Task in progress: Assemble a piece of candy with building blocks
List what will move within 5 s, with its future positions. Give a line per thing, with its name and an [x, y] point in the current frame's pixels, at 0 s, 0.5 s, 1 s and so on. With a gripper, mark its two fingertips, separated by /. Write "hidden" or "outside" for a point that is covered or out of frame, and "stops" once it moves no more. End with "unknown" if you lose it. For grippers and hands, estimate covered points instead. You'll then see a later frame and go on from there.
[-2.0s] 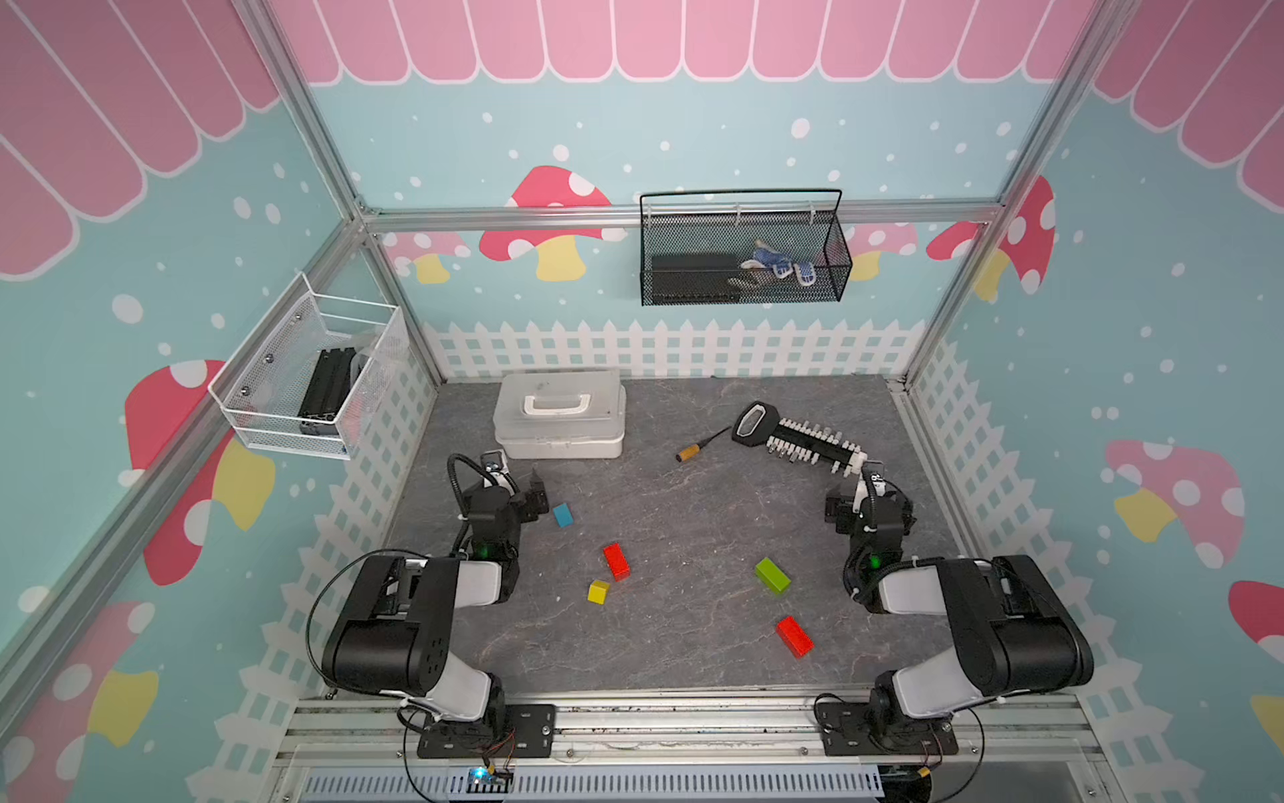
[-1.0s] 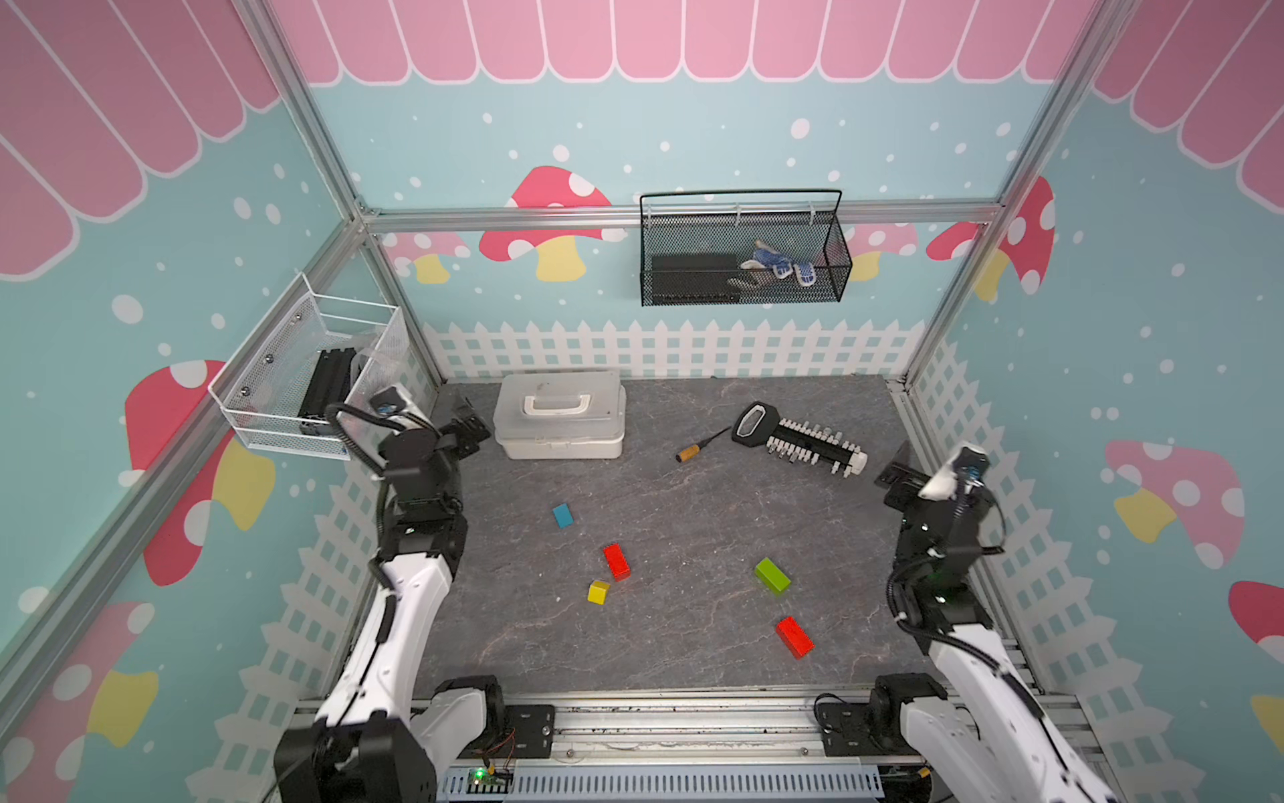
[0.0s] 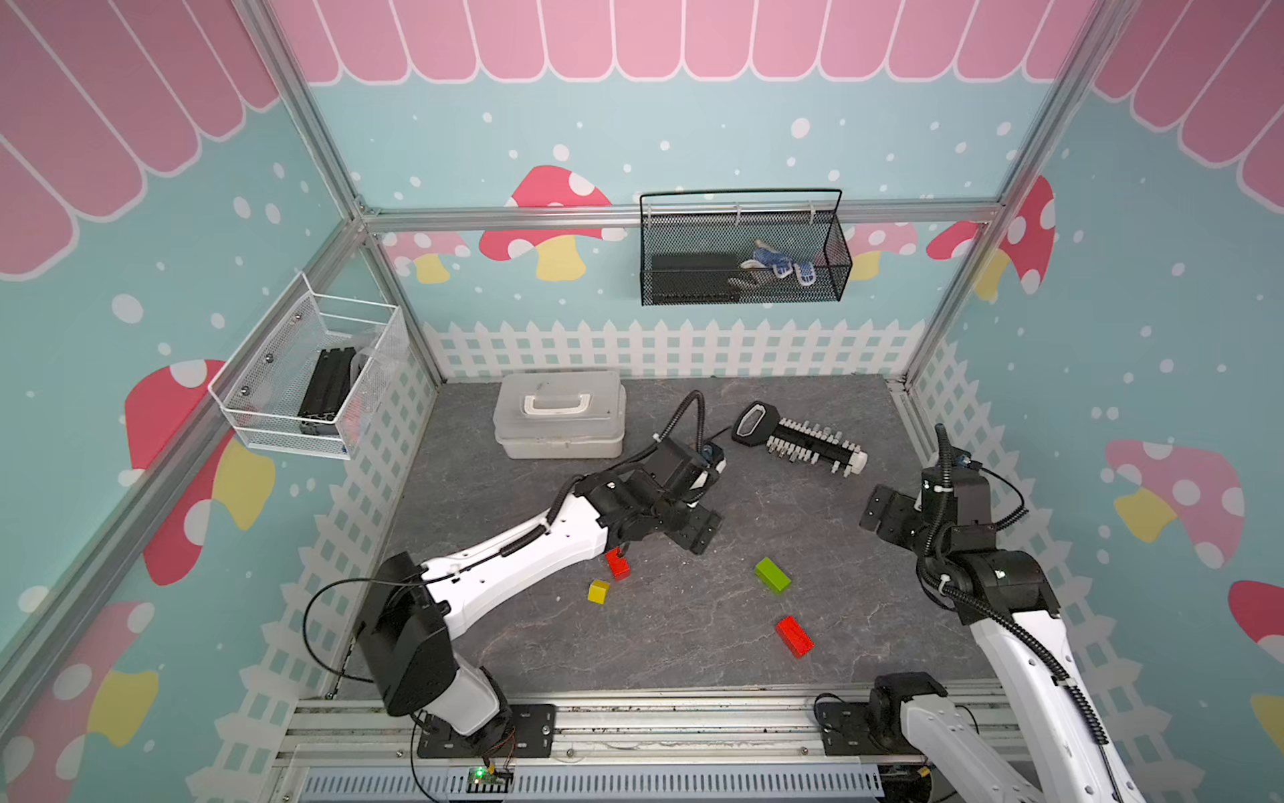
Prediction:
green building block: [772, 574] [772, 574] hidden [772, 574] hidden hidden hidden hidden hidden [666, 512] [666, 512]
left gripper: [684, 542]/[712, 530] [758, 568]/[784, 554] [764, 580]/[795, 568] [763, 581]/[788, 568] [758, 575]/[776, 562] [737, 556]/[751, 542] [668, 508]/[672, 490] [670, 516]/[674, 498] [669, 521]/[673, 503] [670, 516]/[678, 490] [610, 534]/[642, 524]
right gripper: [863, 526]/[877, 492] [867, 538]/[881, 504] [873, 551]/[887, 514] [875, 554]/[889, 518] [873, 554]/[887, 518] [868, 554]/[882, 518] [860, 550]/[872, 514] [859, 552]/[871, 516] [859, 553]/[871, 517] stops

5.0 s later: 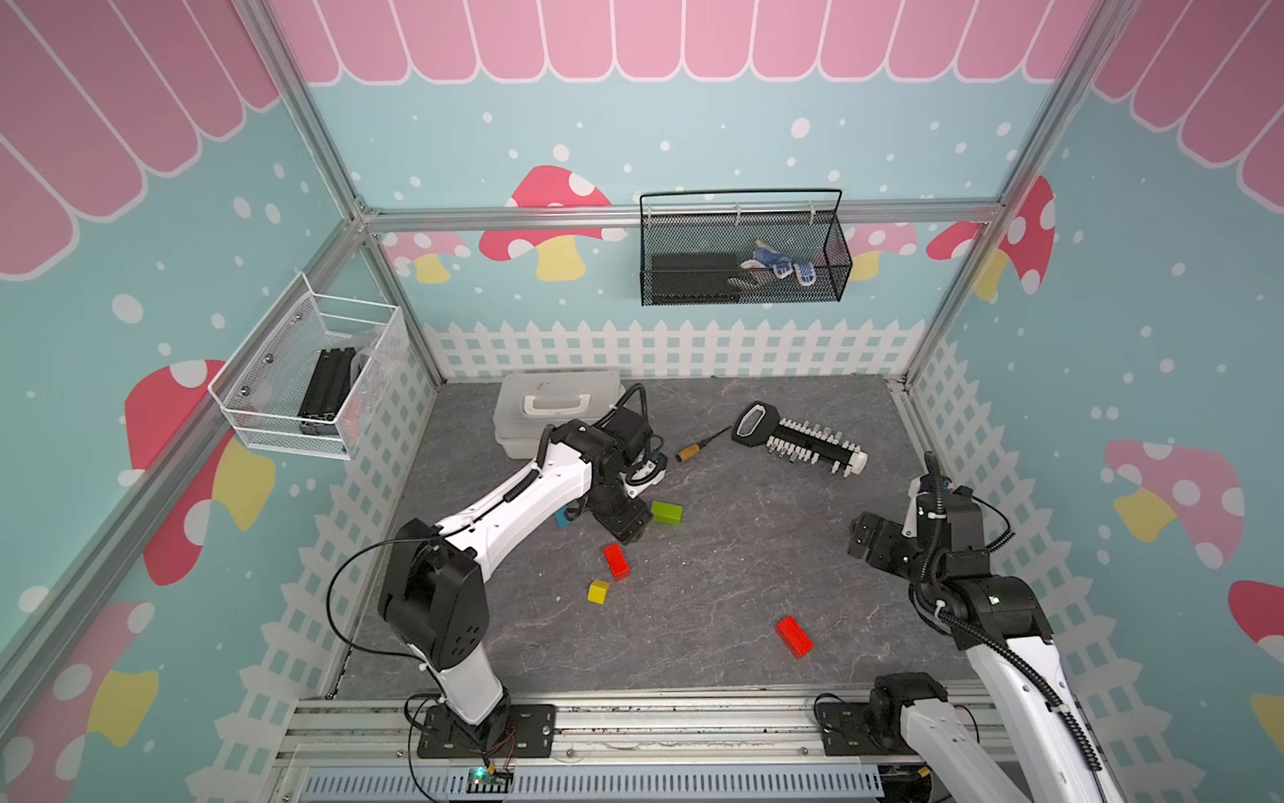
red building block: [616, 560] [616, 560] [616, 560] [616, 562] [624, 558] [660, 528] stops
left gripper: [610, 534]/[642, 524] [604, 558]/[636, 548] [606, 560]/[634, 551] [610, 568]/[630, 560] [616, 562]/[634, 552] [654, 532]/[664, 516] [656, 542]/[666, 525] [656, 541]/[665, 524] [657, 533]/[664, 513] [660, 497]/[664, 467] [654, 520]/[666, 490]
right gripper: [851, 554]/[861, 518] [849, 556]/[859, 520] [849, 556]/[859, 520] [849, 558]/[859, 522] [847, 562]/[859, 526] [849, 564]/[859, 528] [849, 564]/[859, 528] [850, 564]/[860, 528] [844, 565]/[853, 529] [813, 569]/[813, 531] [790, 624]/[793, 590]

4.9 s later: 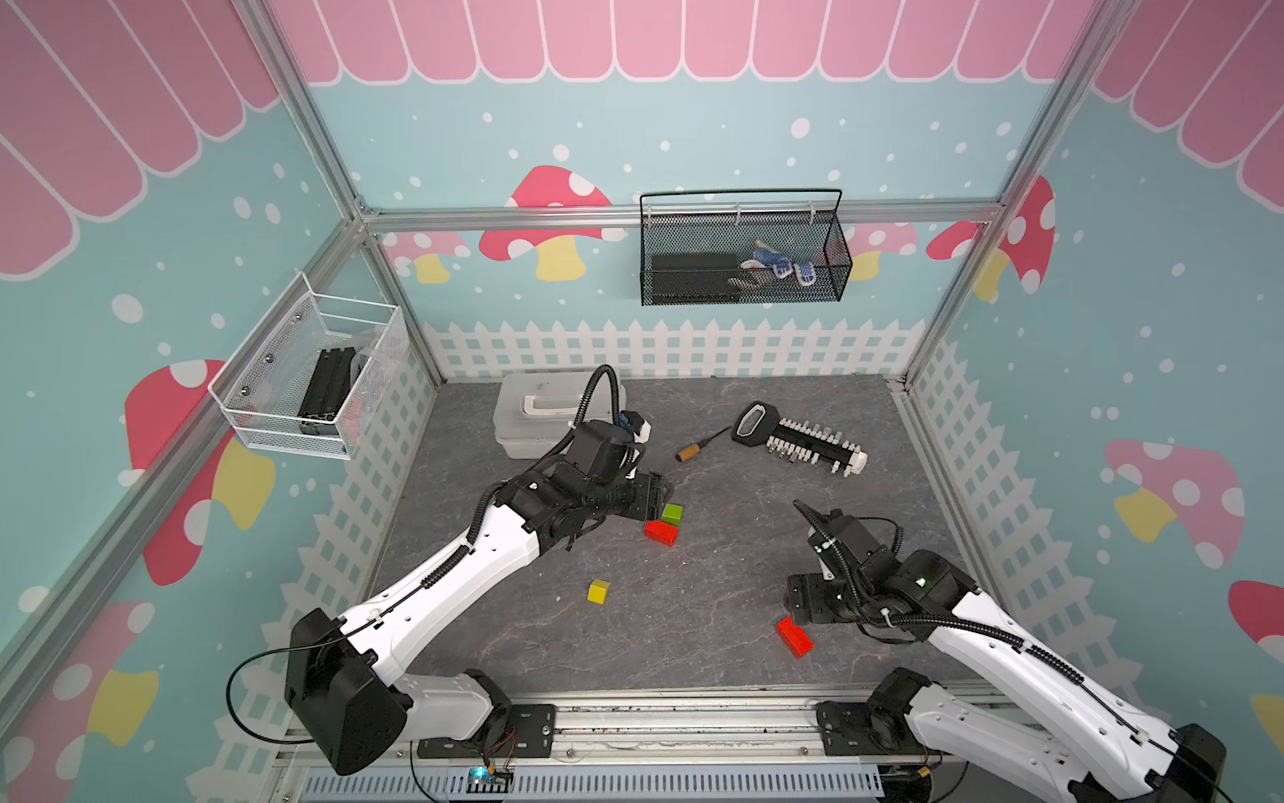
red building block: [792, 636] [792, 636] [792, 636] hidden hidden [702, 548] hidden [690, 536] stops
left gripper: [656, 518]/[668, 488] [649, 528]/[661, 496] [642, 536]/[654, 505] [640, 538]/[652, 508] [619, 520]/[624, 490] [610, 507]/[612, 475] [599, 495]/[599, 464] [594, 492]/[596, 464] [597, 497]/[599, 467] [618, 529]/[620, 509] [626, 540]/[628, 525]
right gripper: [792, 620]/[790, 582] [782, 633]/[801, 612] [778, 638]/[804, 626] [783, 640]/[804, 629] [739, 585]/[759, 579] [700, 554]/[720, 551] [683, 539]/[703, 537] [680, 538]/[702, 536] [716, 536]/[726, 514] [710, 554]/[713, 533] [692, 550]/[694, 533]

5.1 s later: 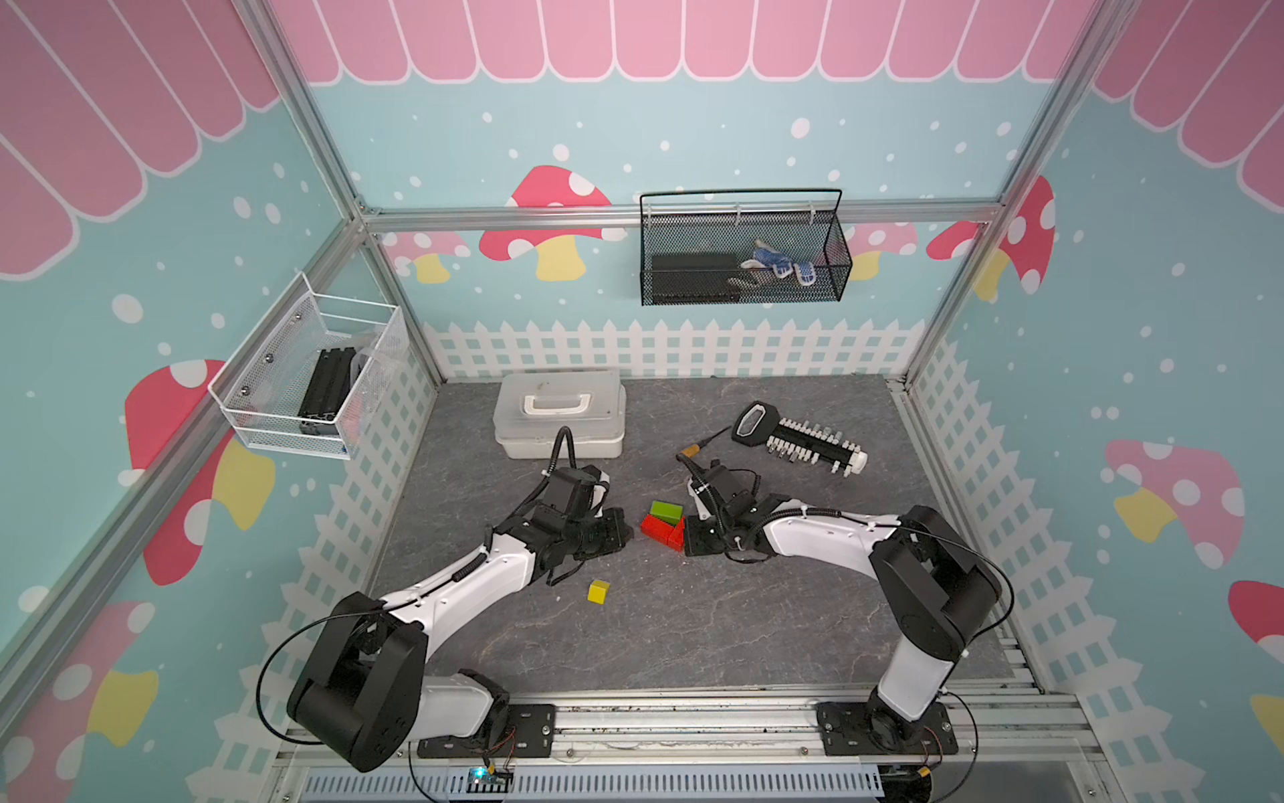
right gripper: [688, 546]/[690, 530] [691, 517]/[693, 501] [685, 501]/[687, 486] [678, 505]/[681, 494] stops

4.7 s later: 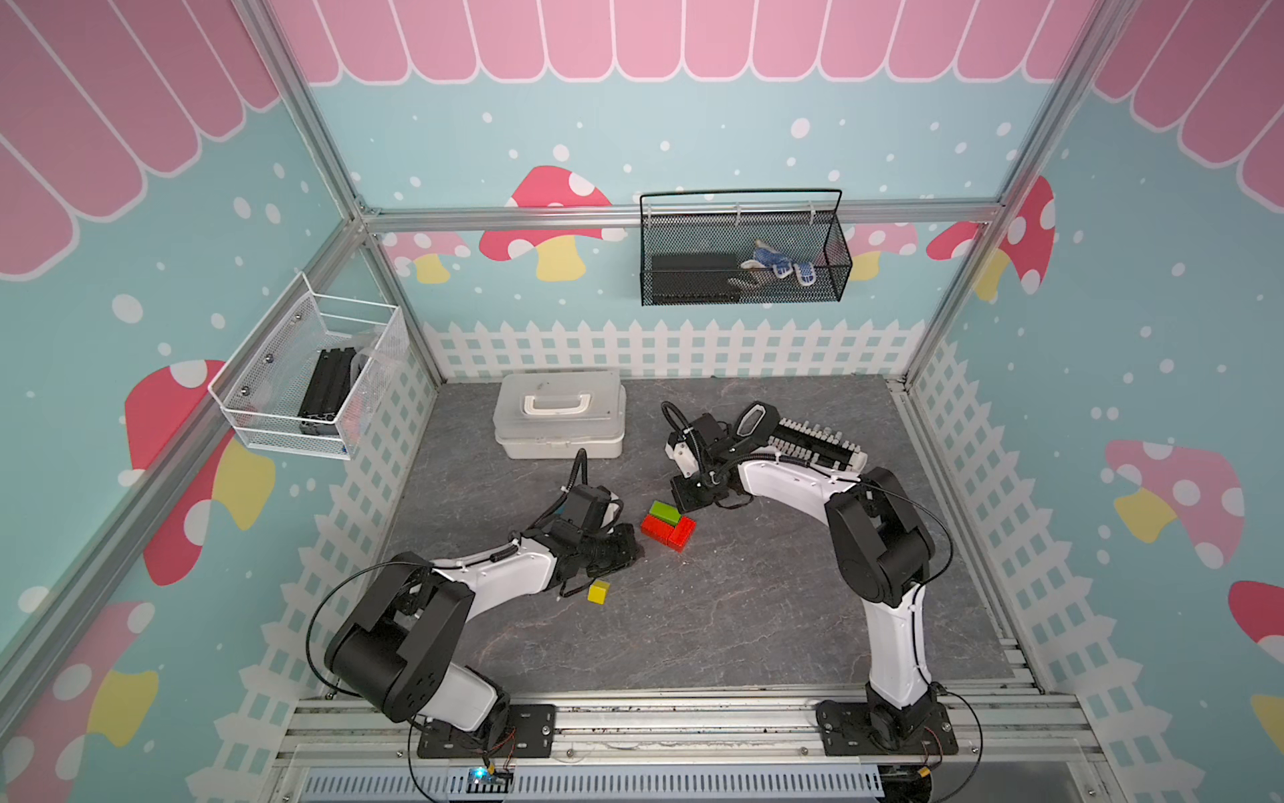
left gripper: [638, 554]/[640, 542] [640, 556]/[642, 544] [622, 528]/[624, 513] [607, 500]/[610, 484] [628, 509]/[631, 496] [637, 512]/[639, 500] [638, 510]/[640, 498] [619, 493]/[621, 477] [577, 512]/[575, 491] [535, 537]/[526, 513] [528, 548]/[518, 525]
right gripper: [676, 508]/[682, 498] [674, 515]/[680, 503] [690, 523]/[692, 508] [707, 535]/[705, 517] [702, 547]/[701, 530] [694, 545]/[694, 529] [689, 544]/[689, 528] [698, 536]/[697, 519] [687, 553]/[680, 530] [604, 535]/[592, 509] [577, 531]/[563, 507]

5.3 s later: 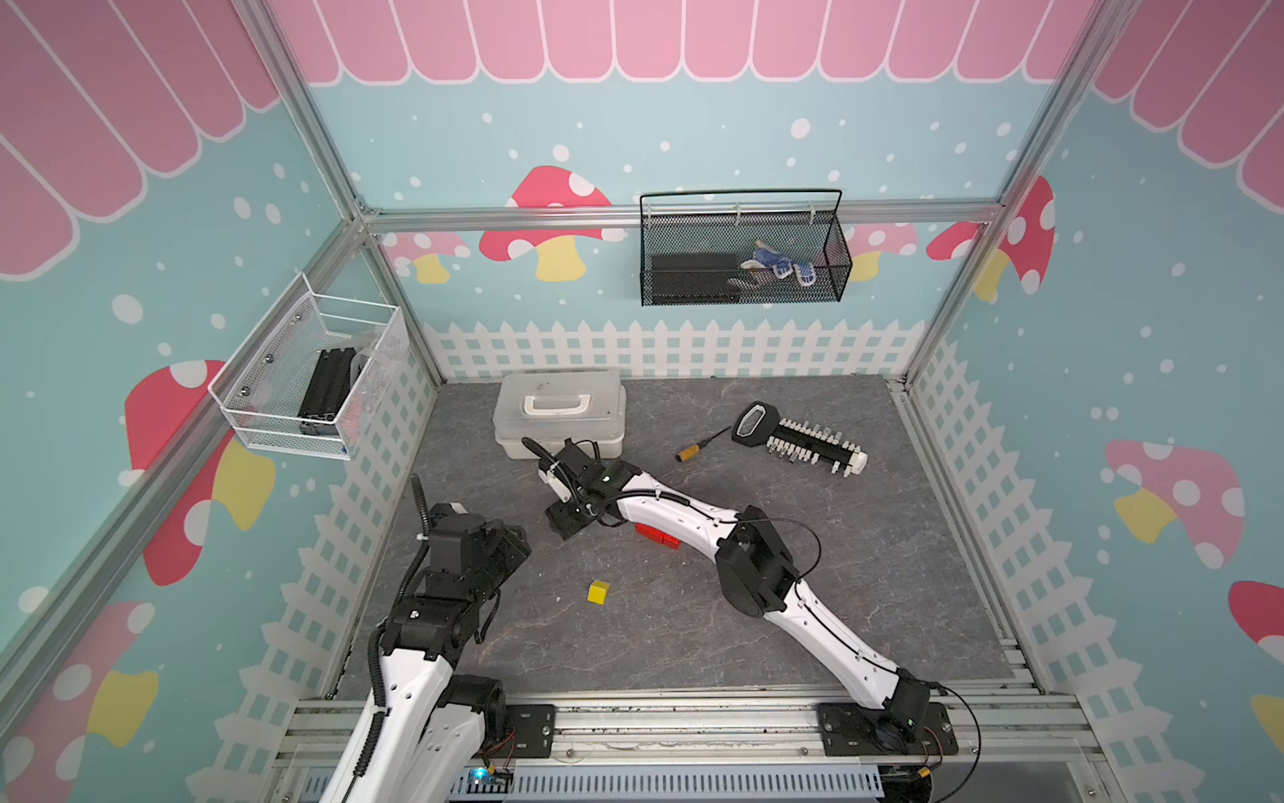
blue building block: hidden hidden [628, 448] [691, 532] [696, 565] [685, 571] [682, 572] hidden hidden hidden [730, 500]
left gripper: [528, 554]/[518, 532] [530, 554]/[520, 532] [534, 536]/[528, 506] [568, 523]/[572, 492] [585, 520]/[590, 486] [587, 522]/[591, 488] [585, 528]/[589, 492] [584, 530]/[586, 494] [582, 532]/[586, 496] [580, 534]/[582, 498] [618, 526]/[628, 491]
right gripper: [568, 532]/[552, 510] [568, 528]/[554, 512] [638, 462]/[630, 442] [697, 539]/[696, 524] [708, 565]/[707, 550] [716, 558]/[710, 541] [704, 574]/[688, 554] [685, 582]/[669, 562] [682, 580]/[668, 564] [680, 580]/[668, 564] [728, 519]/[726, 503]

